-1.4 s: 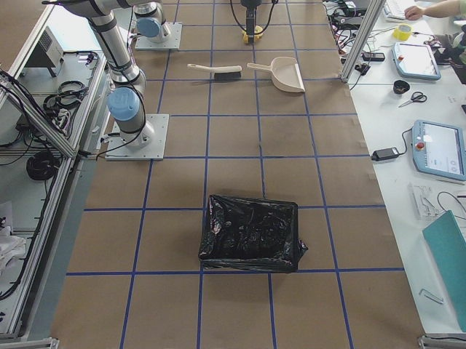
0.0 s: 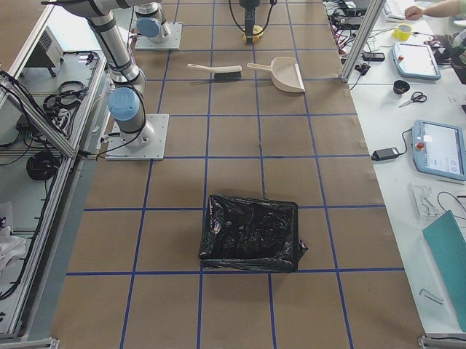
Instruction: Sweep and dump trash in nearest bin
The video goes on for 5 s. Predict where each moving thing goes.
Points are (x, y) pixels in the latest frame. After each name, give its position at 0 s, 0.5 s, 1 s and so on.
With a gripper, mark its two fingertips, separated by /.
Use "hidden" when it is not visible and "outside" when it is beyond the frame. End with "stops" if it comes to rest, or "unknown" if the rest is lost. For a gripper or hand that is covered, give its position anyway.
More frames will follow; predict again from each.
beige dustpan: (284, 73) (284, 73) (284, 73) (284, 73) (284, 73) (284, 73) (284, 73) (285, 73) (288, 63) (293, 46) (290, 36)
robot's left gripper: outside (262, 3)/(263, 12) (276, 24)/(278, 33) (280, 45)/(283, 55) (268, 59)/(270, 70) (260, 66)/(262, 76) (255, 66)/(255, 75) (254, 70)/(254, 74) (259, 60)/(259, 64) (264, 35)/(262, 39) (265, 18)/(262, 21)
robot's right gripper: (251, 29)/(250, 43) (226, 33)/(225, 47) (212, 46)/(210, 58) (204, 56)/(203, 67) (201, 64)/(200, 74) (200, 68)/(199, 74) (199, 69)/(199, 72) (198, 68)/(197, 71) (197, 66)/(195, 69) (198, 65)/(195, 67) (199, 63)/(196, 65)

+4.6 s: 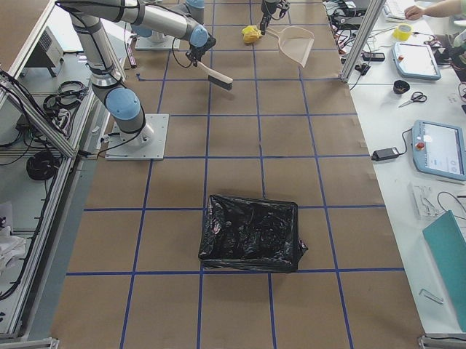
beige hand brush with black bristles: (217, 76) (217, 76) (217, 75) (217, 75) (217, 75) (217, 75) (221, 67) (225, 60) (229, 53) (234, 46) (238, 42)
beige dustpan: (293, 44) (289, 34) (281, 24) (272, 13) (262, 3) (251, 2) (252, 6) (252, 9) stops
robot's left gripper: (264, 32)/(262, 36) (264, 17)/(261, 20) (263, 7)/(258, 8) outside outside outside outside outside outside stops
robot's right gripper: (199, 65)/(195, 67) (199, 63)/(196, 65) (199, 63)/(196, 65) (199, 62)/(196, 64) (199, 62)/(196, 64) (199, 62)/(196, 64) (201, 61)/(197, 63) (205, 51)/(202, 53) (212, 38)/(209, 40) (217, 35)/(213, 37) (221, 31)/(218, 33)

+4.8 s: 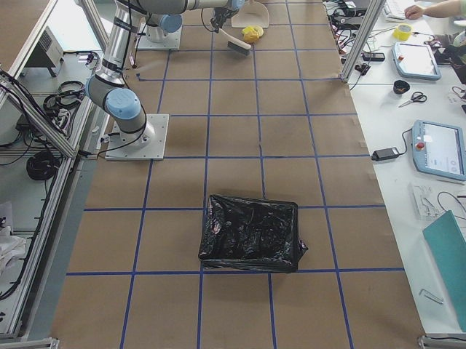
beige hand brush with black bristles: (237, 44) (240, 39) (244, 35) (246, 32) (246, 29) (247, 25) (246, 23) (246, 29) (247, 40) (248, 51) (244, 61)
beige dustpan: (250, 12) (251, 12) (251, 12) (251, 12) (251, 13) (252, 13) (251, 14) (252, 12) (253, 9) (254, 6) (254, 2)
yellow sponge piece: (250, 38) (252, 34) (254, 30) (255, 26) (254, 23) (253, 20) (252, 18) (253, 16) (254, 13) (256, 10) hidden
yellow lump of trash: (248, 31) (248, 28) (249, 24) (249, 22) (249, 19) (249, 15) (249, 14) (250, 11) (251, 8) (253, 6) hidden
curved bread piece: (258, 30) (260, 29) (261, 27) (262, 25) (263, 21) (262, 18) (261, 17) (261, 15) (262, 12) (263, 9) hidden
robot's left gripper: outside outside outside outside outside outside outside (251, 0)/(246, 0) outside outside outside
robot's right gripper: (219, 32)/(217, 34) (222, 29)/(220, 31) (223, 29)/(222, 31) (223, 30)/(223, 33) (224, 30)/(225, 33) (227, 28)/(229, 31) (225, 24)/(226, 27) (220, 20)/(220, 23) (225, 25)/(223, 27) (232, 38)/(229, 40) (228, 51)/(224, 52)

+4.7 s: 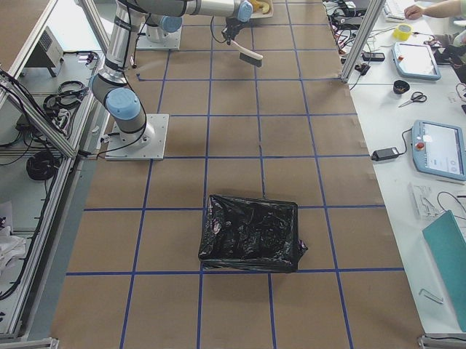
beige hand brush with black bristles: (248, 55) (240, 64) (237, 68) (234, 70) (231, 72) (230, 72) stops
robot's right gripper: (232, 44)/(229, 45) (223, 53)/(220, 55) (213, 61)/(211, 63) (210, 67)/(210, 70) (208, 68)/(208, 72) (208, 65)/(207, 69) (208, 66)/(207, 69) (209, 66)/(207, 71) (211, 64)/(207, 72) (221, 55)/(218, 65) (240, 32)/(237, 45)

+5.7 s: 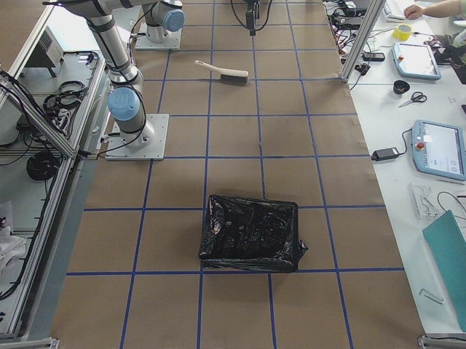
beige dustpan: hidden hidden hidden hidden (302, 33) (295, 50) (289, 68) (288, 70) (287, 72) stops
robot's left gripper: outside outside outside (277, 0)/(276, 4) (269, 29)/(268, 32) (259, 50)/(259, 54) (259, 59)/(258, 63) (258, 62)/(258, 66) (257, 64)/(257, 68) stops
robot's right gripper: (257, 20)/(253, 35) (263, 36)/(265, 52) (262, 38)/(265, 53) (262, 39)/(265, 54) (262, 41)/(265, 56) (261, 40)/(264, 56) (261, 42)/(264, 57) (257, 46)/(260, 62) (245, 50)/(247, 67) (247, 49)/(249, 65) (254, 46)/(256, 61)

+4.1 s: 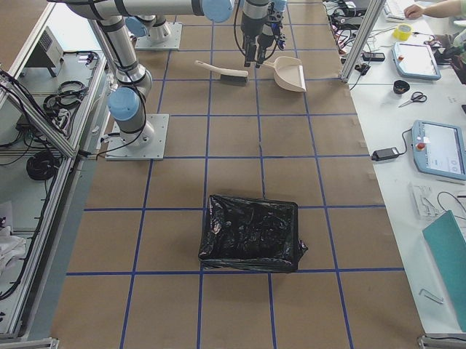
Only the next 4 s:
robot's left gripper: (256, 65)/(256, 68) (256, 65)/(256, 69) (257, 59)/(257, 69) (262, 40)/(262, 52) (265, 15)/(264, 26) outside/(260, 9) outside outside outside
robot's right gripper: (245, 50)/(247, 66) (250, 48)/(252, 64) (255, 45)/(257, 60) (255, 33)/(258, 47) stops

